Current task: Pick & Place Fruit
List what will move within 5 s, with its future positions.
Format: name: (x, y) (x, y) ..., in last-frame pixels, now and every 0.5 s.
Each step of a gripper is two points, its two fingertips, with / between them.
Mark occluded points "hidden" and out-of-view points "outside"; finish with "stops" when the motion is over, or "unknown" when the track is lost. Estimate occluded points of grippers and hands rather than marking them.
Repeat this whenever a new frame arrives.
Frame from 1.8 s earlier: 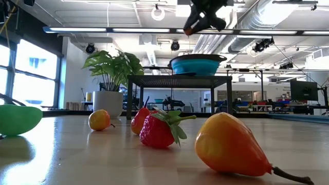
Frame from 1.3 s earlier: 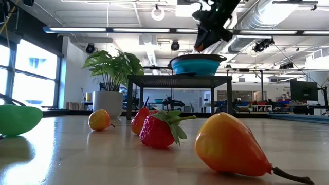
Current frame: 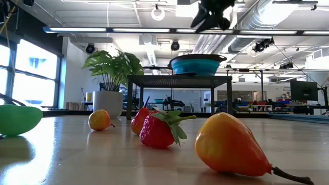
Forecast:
yellow-red pear: (100, 120) (100, 120) (100, 120) (100, 120) (100, 120) (100, 120) (100, 120) (92, 120) (52, 118) stops
robot's left gripper: outside outside outside (81, 16)/outside (114, 50)/(111, 30) (130, 79)/(130, 65) (144, 102)/(147, 101) (145, 124)/(147, 124) (141, 131)/(144, 132) stops
robot's right gripper: (192, 30)/(196, 35) outside outside outside outside outside outside stops

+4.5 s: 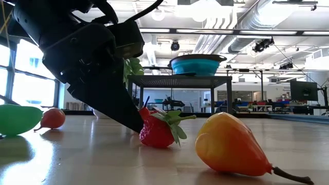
red-orange pear: (142, 121) (142, 121) (144, 121) (167, 98) (186, 53) (193, 15) (179, 31) (174, 42) (175, 46) (181, 55) (181, 54)
robot's left gripper: (141, 131)/(145, 131) (142, 131)/(145, 131) (143, 130)/(145, 131) (163, 111)/(168, 105) (184, 63)/(190, 52) (191, 24)/(197, 13) (177, 32)/(182, 26) (174, 48)/(179, 44) (175, 46)/(178, 43) (179, 56)/(183, 54) (178, 57)/(184, 53)
robot's right gripper: outside outside outside outside outside outside outside outside (228, 1)/(229, 1) stops

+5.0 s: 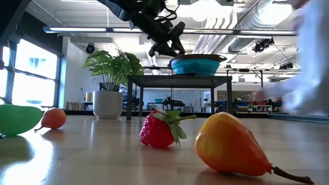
robot's left gripper: (178, 57)/(184, 53) (177, 54)/(184, 48) (176, 32)/(180, 29) (172, 23)/(173, 22) (130, 16)/(131, 16) (89, 8)/(89, 8) (57, 18)/(70, 14) (29, 37)/(65, 33) (26, 57)/(62, 55) (20, 91)/(56, 85) (33, 94)/(68, 87)
robot's right gripper: (227, 1)/(227, 1) (227, 1)/(227, 1) outside outside outside outside stops

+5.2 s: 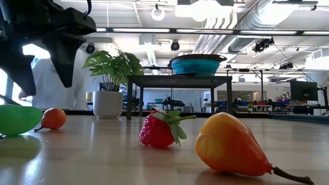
yellow-red pear: (53, 119) (53, 119) (53, 119) (53, 119) (54, 119) (54, 119) (50, 119) (46, 118) (46, 118) (49, 110) (68, 76)
robot's left gripper: (34, 94)/(69, 87) (35, 96)/(70, 88) (34, 109)/(73, 99) (40, 128)/(82, 116) (34, 130)/(79, 119) (36, 130)/(80, 121) (42, 129)/(70, 123) (43, 129)/(64, 125) (42, 129)/(62, 126) (42, 121)/(63, 117) (49, 99)/(67, 93)

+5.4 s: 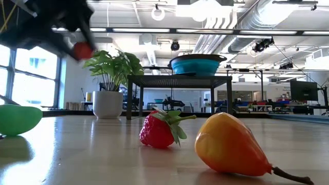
robot's left gripper: (78, 65)/(93, 56) outside outside outside outside outside outside outside outside stops

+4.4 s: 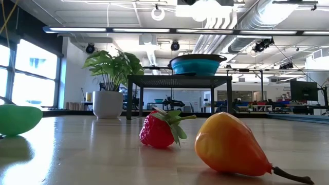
yellow-red pear: hidden hidden hidden hidden hidden (186, 37) (194, 48) hidden hidden hidden hidden
robot's right gripper: outside outside outside outside outside (176, 20)/(176, 20) (199, 53)/(199, 53) (204, 64)/(204, 64) (204, 59)/(208, 60) (204, 16)/(205, 20) outside

